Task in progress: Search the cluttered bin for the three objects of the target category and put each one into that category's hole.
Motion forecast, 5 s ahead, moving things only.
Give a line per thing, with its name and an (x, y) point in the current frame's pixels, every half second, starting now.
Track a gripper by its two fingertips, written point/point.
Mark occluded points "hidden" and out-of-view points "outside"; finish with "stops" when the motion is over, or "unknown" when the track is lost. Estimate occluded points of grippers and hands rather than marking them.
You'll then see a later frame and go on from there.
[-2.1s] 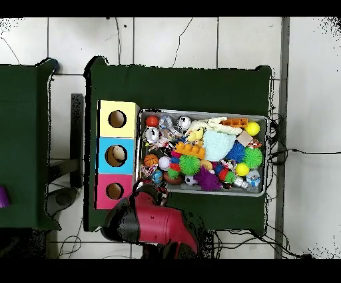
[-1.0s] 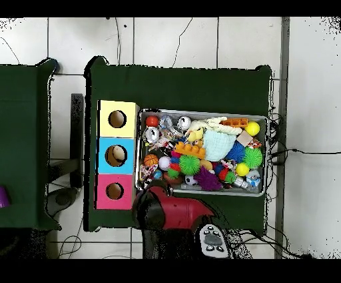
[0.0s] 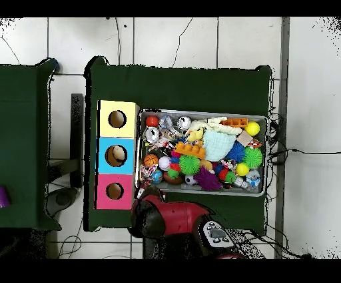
crumpled colorful paper: (148, 171) (148, 171) (148, 171) (148, 171) (148, 171) (148, 171) (148, 170) (148, 168) (149, 166) (150, 163) (151, 162)
gripper: (145, 184)/(155, 186) (140, 181)/(150, 183) (140, 180)/(150, 182) (141, 178)/(151, 180) (144, 175)/(154, 177) (144, 172)/(154, 174) (144, 172)/(153, 175) (144, 170)/(154, 172) (143, 168)/(153, 170) (145, 166)/(155, 168) (149, 165)/(155, 166)

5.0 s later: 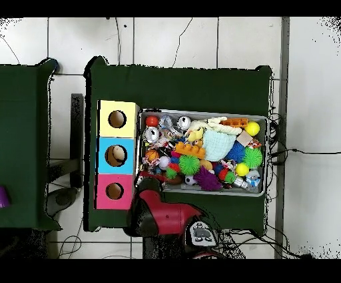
gripper: (148, 165)/(156, 167) (152, 164)/(152, 164) (152, 164)/(152, 164) (154, 162)/(154, 162) (155, 161)/(155, 161) (152, 158)/(157, 159) (151, 156)/(162, 160) (151, 160)/(162, 163) (147, 162)/(157, 164) (145, 165)/(155, 167) (146, 166)/(156, 168)

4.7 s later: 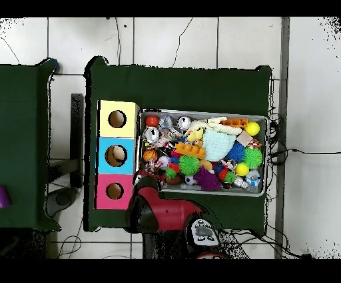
crumpled colorful paper: (152, 164) (152, 164) (154, 163) (154, 163) (154, 163) (154, 162) (153, 158) (151, 154) (146, 150) (134, 144) (124, 140)
gripper: (145, 166)/(155, 168) (147, 165)/(157, 167) (150, 160)/(160, 163) (152, 160)/(157, 161) (156, 161)/(156, 161) (156, 157)/(156, 157) (158, 153)/(158, 154) (156, 150)/(156, 150) (148, 145)/(148, 145) (135, 139)/(135, 139) (123, 137)/(123, 137)

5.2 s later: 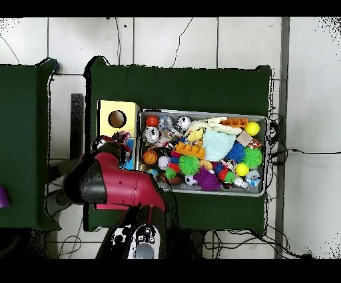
crumpled colorful paper: (120, 139) (121, 126) (122, 115) (126, 108) (134, 102) (132, 99) (117, 109) (112, 119) (117, 120) (119, 120) (120, 119)
gripper: (121, 135)/(121, 135) (122, 122)/(122, 122) (121, 108)/(121, 108) (123, 104)/(123, 104) (135, 96)/(135, 96) (133, 94)/(133, 94) (110, 106)/(110, 106) (104, 121)/(104, 121) (119, 116)/(119, 116) (122, 118)/(122, 118) (121, 116)/(124, 117)

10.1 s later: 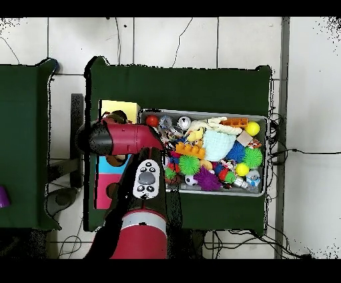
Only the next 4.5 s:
gripper: (118, 115)/(125, 117) (117, 115)/(125, 117) (117, 115)/(125, 117) (123, 119)/(123, 119) (123, 119)/(123, 119) (120, 121)/(120, 121) (117, 121)/(117, 121) (116, 126)/(116, 126) (127, 127)/(127, 127) (139, 129)/(139, 129)

